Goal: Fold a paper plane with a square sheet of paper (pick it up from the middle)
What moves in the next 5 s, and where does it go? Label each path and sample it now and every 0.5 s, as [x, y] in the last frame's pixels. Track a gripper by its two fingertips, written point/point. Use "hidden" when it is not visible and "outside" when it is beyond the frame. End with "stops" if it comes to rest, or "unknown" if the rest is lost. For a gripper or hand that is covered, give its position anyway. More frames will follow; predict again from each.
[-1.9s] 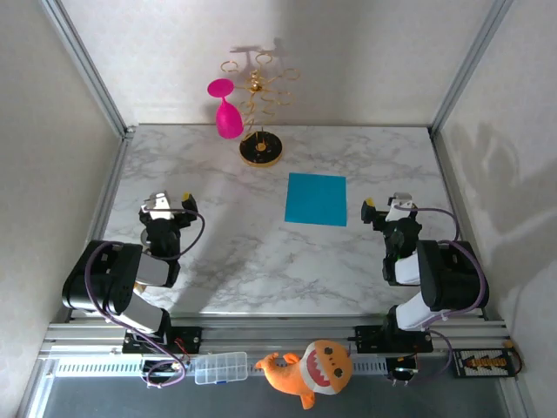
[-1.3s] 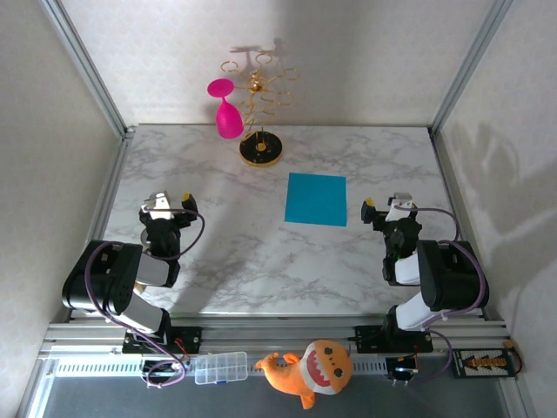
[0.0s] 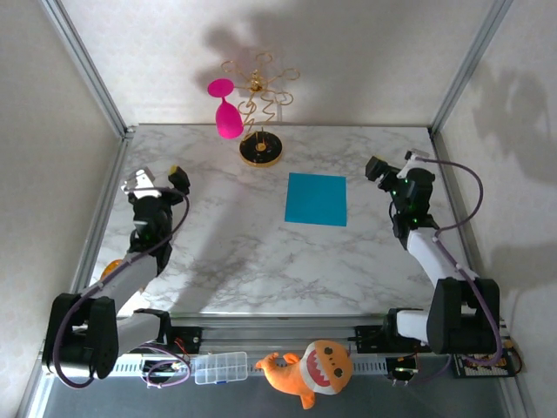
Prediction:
teal square paper sheet: [316, 199] [316, 199] [313, 201] [298, 215] [276, 238] stops
robot's left gripper: [145, 181]/[174, 168] [203, 188]/[225, 178] [224, 199]/[245, 188] [221, 200]/[243, 189] [226, 210]/[252, 200] [262, 225]/[291, 224] [265, 231]/[289, 234] stops
robot's right gripper: [375, 159]/[402, 168] [320, 181]/[339, 190] [312, 183]/[330, 192] [284, 208]/[303, 218] [292, 188]/[314, 205] [335, 200]/[357, 216] [334, 201]/[357, 216] [333, 204]/[355, 219] stops

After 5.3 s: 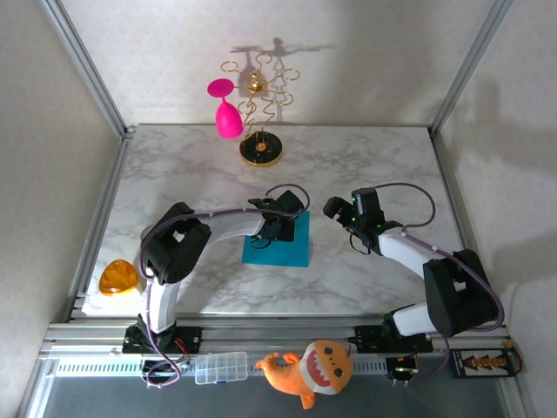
teal square paper sheet: [277, 237] [276, 237] [283, 234] [290, 232] [291, 232] [289, 233] [288, 233] [286, 233] [282, 233] [278, 234] [277, 234]
robot's left gripper: [263, 231]/[285, 233] [264, 231]/[283, 232] [276, 223]/[284, 222] [287, 219]/[293, 217] [280, 228]/[285, 226] [275, 230]/[282, 228] [263, 231]/[280, 226] [264, 235]/[284, 230] [263, 235]/[274, 232] stops
robot's right gripper: [330, 207]/[353, 222] [330, 207]/[352, 222] [331, 202]/[352, 217] [315, 206]/[324, 210] [299, 228]/[300, 229] [300, 235]/[301, 235] [300, 234]/[301, 235] [295, 228]/[300, 230] [301, 219]/[309, 223] stops

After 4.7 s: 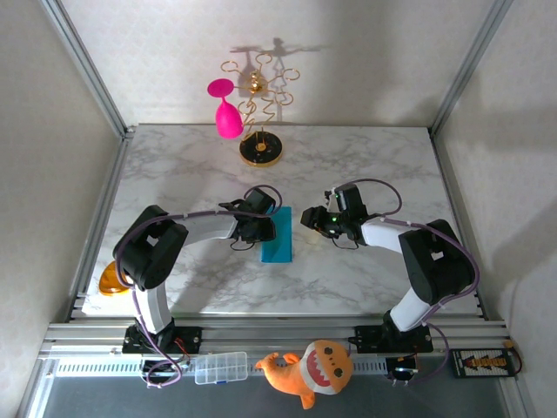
robot's left gripper: [262, 235]/[270, 234] [262, 236]/[271, 235] [262, 237]/[271, 235] [262, 237]/[271, 236] [262, 237]/[271, 236] [262, 237]/[270, 236] [262, 235]/[273, 234] [263, 221]/[273, 220] [280, 229]/[283, 228] [275, 230]/[278, 229] [268, 229]/[271, 228]
robot's right gripper: [301, 221]/[310, 226] [301, 222]/[310, 227] [299, 223]/[307, 228] [286, 226]/[290, 228] [284, 227]/[287, 229] [285, 230]/[287, 231] stops

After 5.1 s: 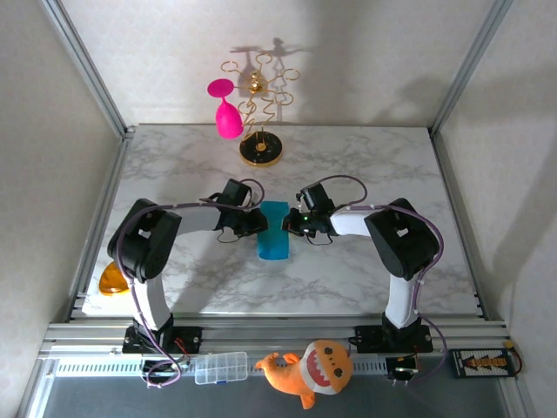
robot's left gripper: [262, 229]/[265, 228] [252, 221]/[255, 220] [267, 235]/[270, 234] [263, 237]/[266, 236] [273, 237]/[275, 236] [259, 250]/[262, 249] [275, 240]/[278, 239] [268, 254]/[270, 253] [264, 250]/[267, 249] [270, 229]/[272, 228] [262, 222]/[264, 220]

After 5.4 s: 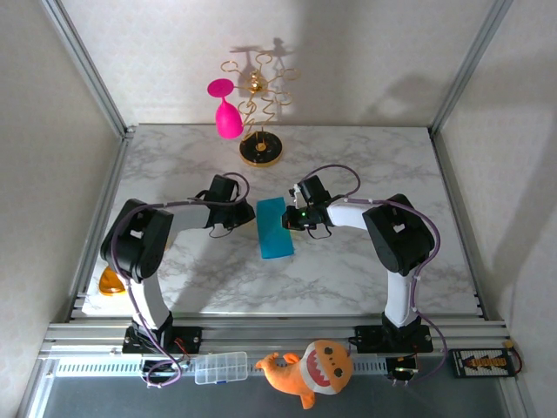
robot's left gripper: [251, 217]/[253, 216] [267, 210]/[270, 209] [257, 208]/[259, 207] [266, 200]/[268, 199] [262, 205]/[264, 204] [243, 196]/[245, 195] [267, 210]/[268, 209] stops
robot's right gripper: [287, 229]/[287, 229] [287, 229]/[287, 229] [287, 228]/[288, 228] [287, 228]/[288, 228] [287, 228]/[288, 228] [287, 226]/[287, 226] [289, 222]/[289, 222] [281, 218]/[283, 218] [268, 232]/[268, 232] [266, 240]/[267, 240] [275, 259]/[275, 259]

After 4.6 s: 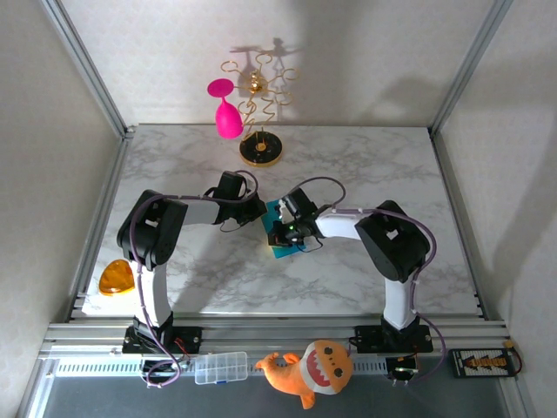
robot's left gripper: [265, 212]/[266, 211] [265, 211]/[266, 211] [270, 198]/[275, 195] [243, 193]/[254, 184] [250, 211]/[262, 201] [268, 217]/[278, 210] stops
robot's right gripper: [269, 244]/[269, 244] [275, 260]/[276, 260] [281, 223]/[286, 224] [279, 223]/[287, 226] [275, 216]/[286, 220] [292, 218]/[304, 225] [290, 231]/[297, 235] [289, 232]/[296, 236] [287, 233]/[295, 237] [285, 234]/[291, 237] [290, 240]/[291, 241]

